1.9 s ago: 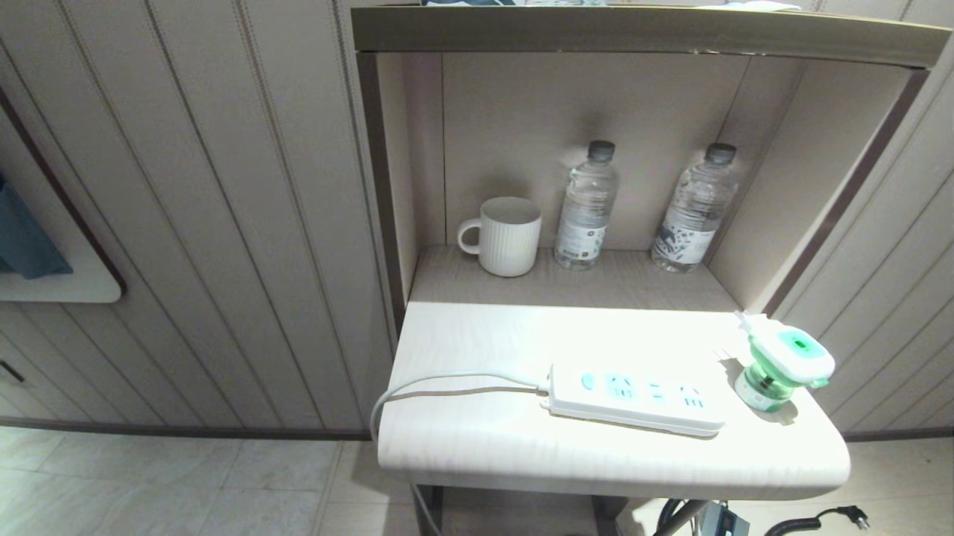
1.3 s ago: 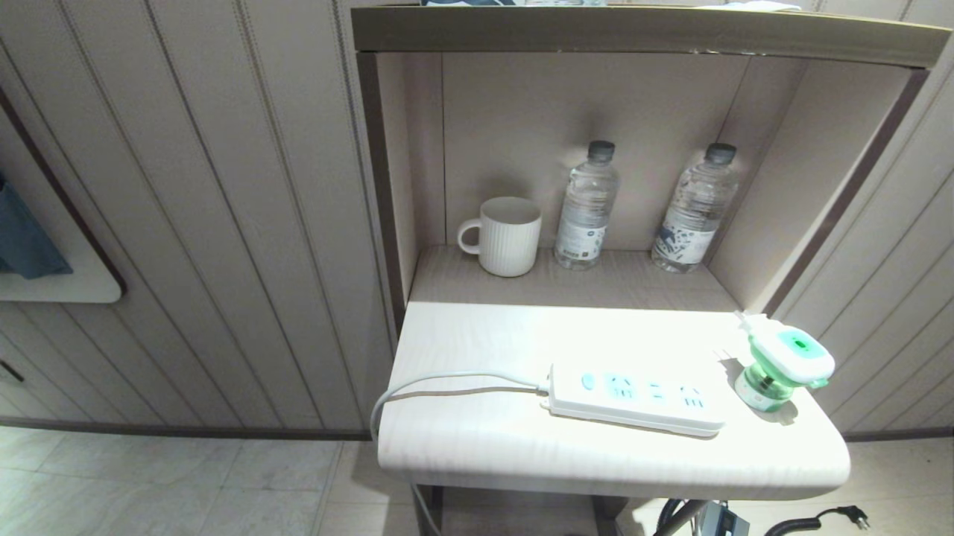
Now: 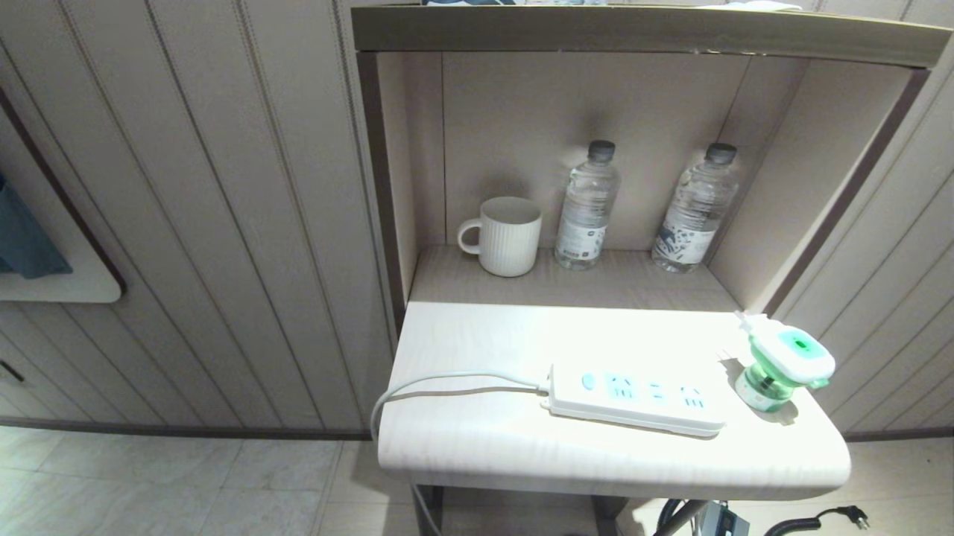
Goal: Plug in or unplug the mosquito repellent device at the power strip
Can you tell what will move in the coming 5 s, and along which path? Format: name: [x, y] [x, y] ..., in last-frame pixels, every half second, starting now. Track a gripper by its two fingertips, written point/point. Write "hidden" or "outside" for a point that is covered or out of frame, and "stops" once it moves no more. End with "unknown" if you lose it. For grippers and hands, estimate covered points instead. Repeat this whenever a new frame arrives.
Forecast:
robot's right gripper: outside [943, 409]/outside [888, 427]/outside [844, 391]/[953, 391] [800, 399]/[898, 393] [773, 381]/[868, 376] [758, 365]/[855, 363] [736, 358]/[829, 357] [724, 356]/[815, 357] [725, 348]/[817, 350] [733, 337]/[828, 341]

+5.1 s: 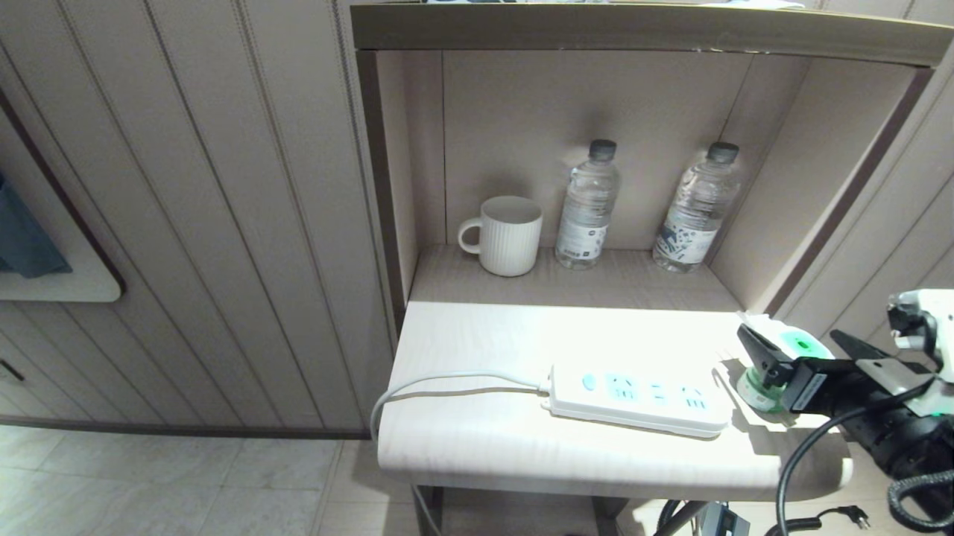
green and white mosquito repellent device: [781, 365] [781, 365] [782, 365] [785, 363] [786, 357] [805, 361] [834, 349] [853, 346] [873, 375] [892, 412] [912, 447]
robot's right gripper: [732, 338]/[827, 342] [727, 343]/[820, 347] [725, 346]/[817, 350] [735, 343]/[798, 347] [733, 344]/[782, 347] [758, 343]/[810, 348] [780, 322]/[836, 328] [794, 326]/[853, 332] [810, 378]/[873, 375] [809, 405]/[870, 395] [832, 451]/[888, 438]

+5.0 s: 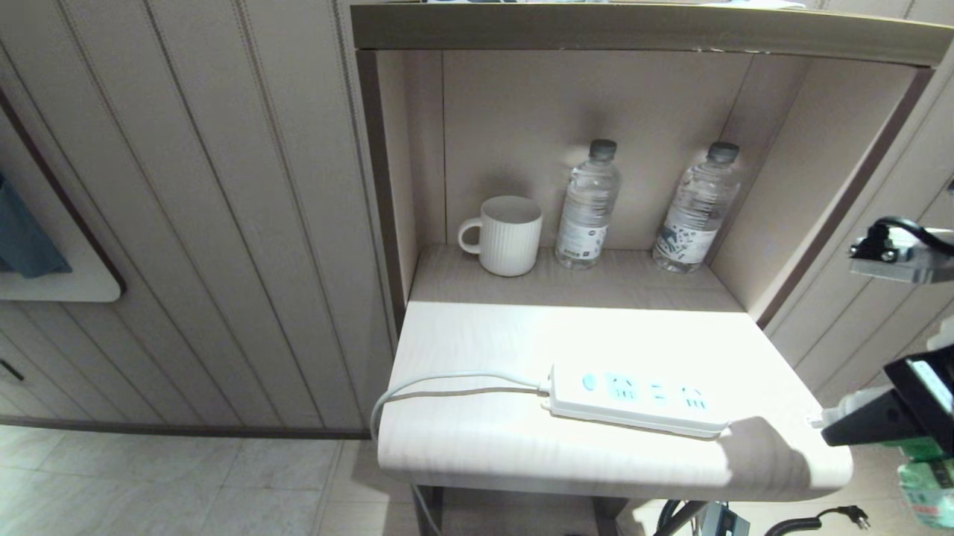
green and white mosquito repellent device: [912, 447] [915, 450] [908, 453] [849, 465] [777, 466] [727, 470] [707, 469] [697, 466] [689, 460] [682, 455] [680, 450]
white power strip: [637, 398] [636, 399] [626, 418] [612, 449] [607, 460] stops
robot's right gripper: [832, 451]/[888, 438] [835, 459]/[891, 445] [828, 467]/[883, 452] [773, 483]/[824, 466] [708, 472]/[757, 460] [677, 487]/[726, 478] [661, 487]/[706, 478] [652, 485]/[697, 478] [647, 480]/[692, 472] [639, 471]/[683, 461] [642, 470]/[676, 445]

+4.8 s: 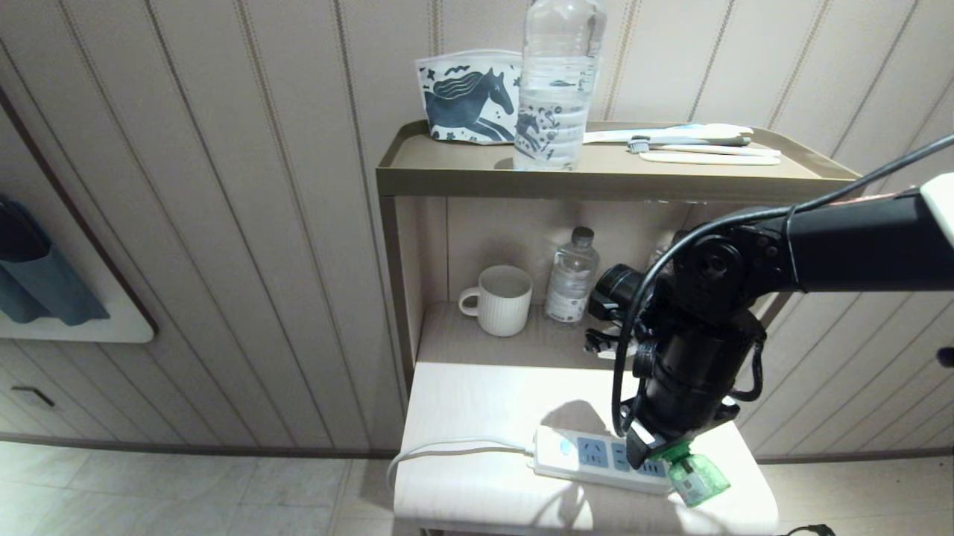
robot's right gripper: [640, 472]/[679, 452] [645, 469]/[671, 436] [648, 477]/[665, 437] [624, 477]/[640, 438] [622, 471]/[637, 432] [642, 473]/[654, 431] [656, 471]/[660, 425] [649, 484]/[652, 437] [644, 486]/[647, 439] [644, 488]/[646, 442] [636, 488]/[639, 443]

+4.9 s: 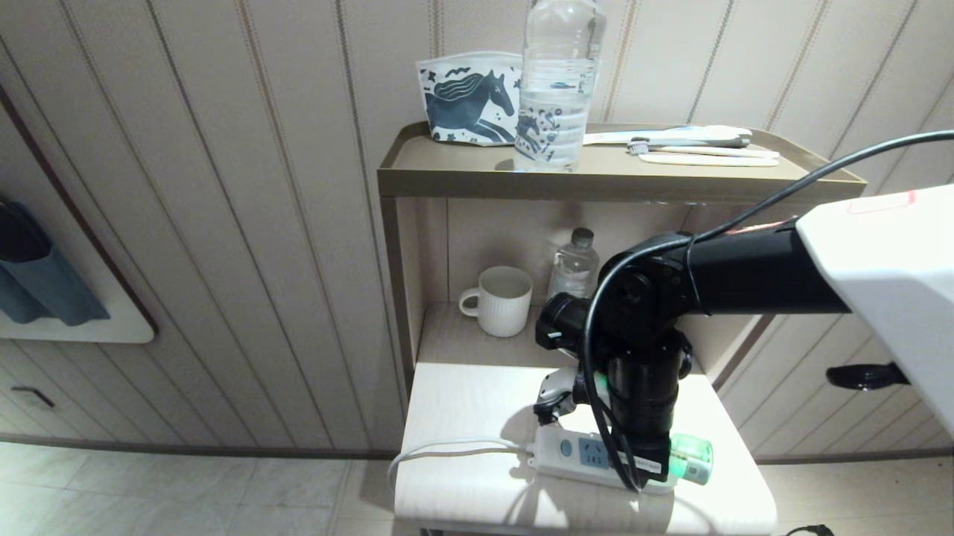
green and white mosquito repellent device: [660, 451] [657, 449] [654, 445] [652, 442] [651, 443] [651, 444] [650, 443] [645, 439] stops
robot's right gripper: [639, 489]/[641, 443] [633, 482]/[636, 437] [633, 478]/[637, 433] [633, 475]/[637, 430] [634, 477]/[637, 432] [628, 477]/[633, 433] [624, 476]/[629, 433] [622, 481]/[627, 438] [624, 485]/[630, 443] [629, 490]/[635, 448] [637, 489]/[644, 449]

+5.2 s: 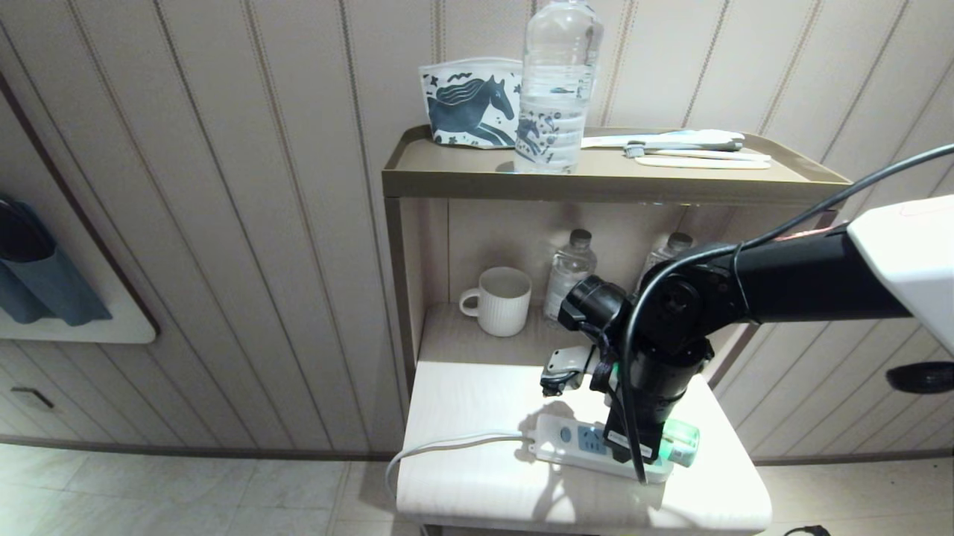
green and white mosquito repellent device: [650, 432] [650, 436] [658, 440] [659, 443] [644, 438] [625, 429] [615, 430] [606, 430] stops
white power strip: [604, 448] [604, 448] [603, 448] [599, 445] [589, 439] [578, 435] [574, 438] [568, 438] stops
robot's right gripper: [640, 493]/[646, 452] [639, 503]/[644, 459] [650, 514]/[653, 469] [638, 510]/[642, 466] [619, 491]/[624, 449] [607, 476]/[612, 436] [599, 473]/[602, 433] [585, 481]/[588, 440] [582, 484]/[588, 432] [581, 484]/[591, 417] [580, 463]/[594, 390]

